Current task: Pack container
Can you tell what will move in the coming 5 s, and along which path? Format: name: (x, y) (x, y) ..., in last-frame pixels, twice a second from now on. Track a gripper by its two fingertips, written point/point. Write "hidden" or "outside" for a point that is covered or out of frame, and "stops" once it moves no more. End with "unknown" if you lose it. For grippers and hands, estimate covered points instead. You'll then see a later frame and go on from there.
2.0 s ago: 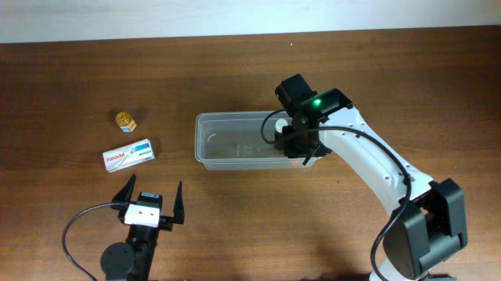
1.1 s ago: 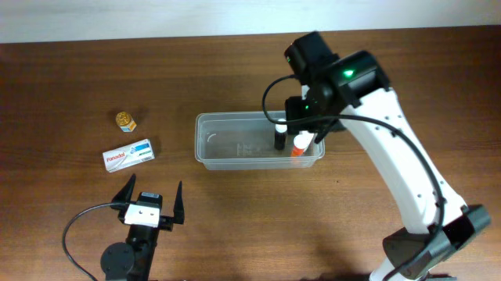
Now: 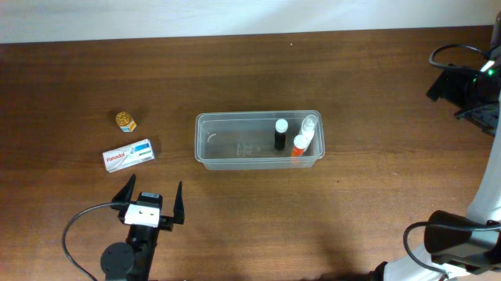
robot's left gripper: (136, 175)/(179, 182) (143, 173)/(184, 181) (135, 138)/(176, 138) (127, 128)/(165, 120) (94, 142)/(130, 125) (101, 156)/(135, 143) (114, 138)/(148, 139) (105, 134)/(138, 149) (114, 147)/(144, 164) (112, 139)/(138, 159) (120, 145)/(145, 164)

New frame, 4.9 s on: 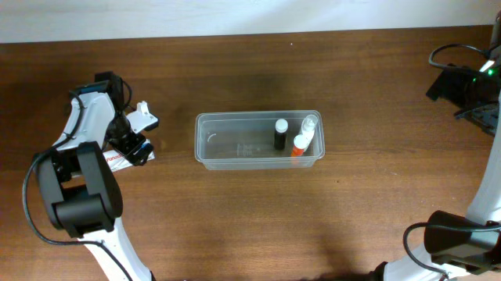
white Panadol box: (128, 155) (131, 157) (134, 158) (138, 159) (139, 161) (142, 165) (145, 164) (149, 160) (152, 158) (155, 162) (158, 163)
robot's left gripper: (119, 143)/(144, 163) (118, 144)/(147, 159) (129, 151)/(159, 163) (147, 147)/(176, 156) (139, 152)/(169, 164) (141, 156)/(159, 171) (145, 156)/(157, 166) (147, 155)/(163, 157) (150, 158)/(165, 157) (151, 161)/(166, 160) (155, 165)/(170, 163)

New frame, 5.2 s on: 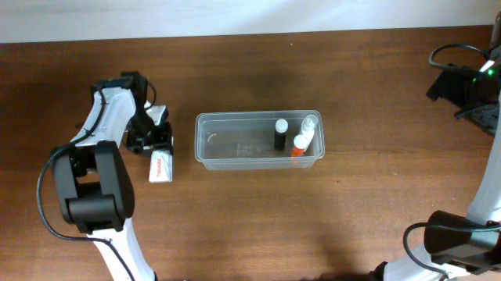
white Panadol box: (161, 155) (165, 126) (193, 117) (224, 122) (233, 133) (236, 139) (239, 140) (236, 147) stops
robot's left gripper: (158, 154)/(173, 152) (164, 117)/(180, 118) (193, 109)/(208, 117) (228, 111)/(238, 126) (234, 119)/(241, 135) (237, 133)/(241, 148) (240, 128)/(243, 144) (237, 139)/(239, 154) stops

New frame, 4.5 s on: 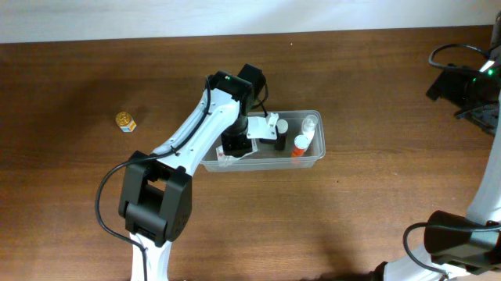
white Panadol box: (236, 150) (238, 150) (239, 150) (251, 153) stops
robot's left gripper: (238, 140)/(240, 155) (239, 140)/(241, 154) (241, 140)/(242, 155) (242, 140)/(243, 156) (248, 138)/(250, 159) (197, 60)/(229, 91) (80, 90)/(121, 82) (105, 113)/(140, 107) (113, 124)/(146, 122) (123, 128)/(146, 129) (128, 130)/(141, 128)

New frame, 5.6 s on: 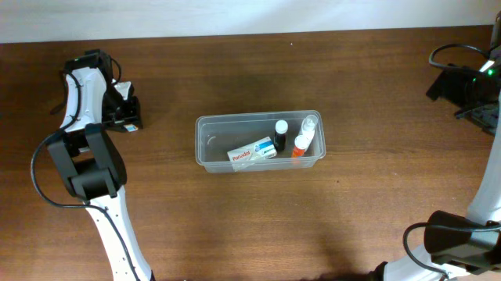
small jar with gold lid: (128, 122) (127, 121) (129, 126) (157, 104) (184, 83) (210, 114) (222, 132) (224, 140) stops
robot's left gripper: (126, 129)/(144, 126) (128, 122)/(139, 122) (131, 127)/(142, 125) (138, 106)/(149, 103) (183, 78)/(197, 81) (222, 105)/(236, 111) (218, 130)/(231, 135) (221, 138)/(233, 143) (219, 142)/(230, 146) stops

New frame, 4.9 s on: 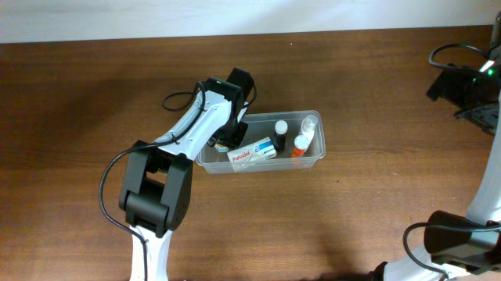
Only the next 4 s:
robot's left gripper: (218, 141)/(230, 145) (218, 141)/(230, 145) (217, 140)/(231, 145) (217, 140)/(231, 146) (213, 140)/(234, 147) (211, 137)/(234, 146) (196, 108)/(235, 121) (150, 130)/(201, 146) (154, 114)/(203, 125)

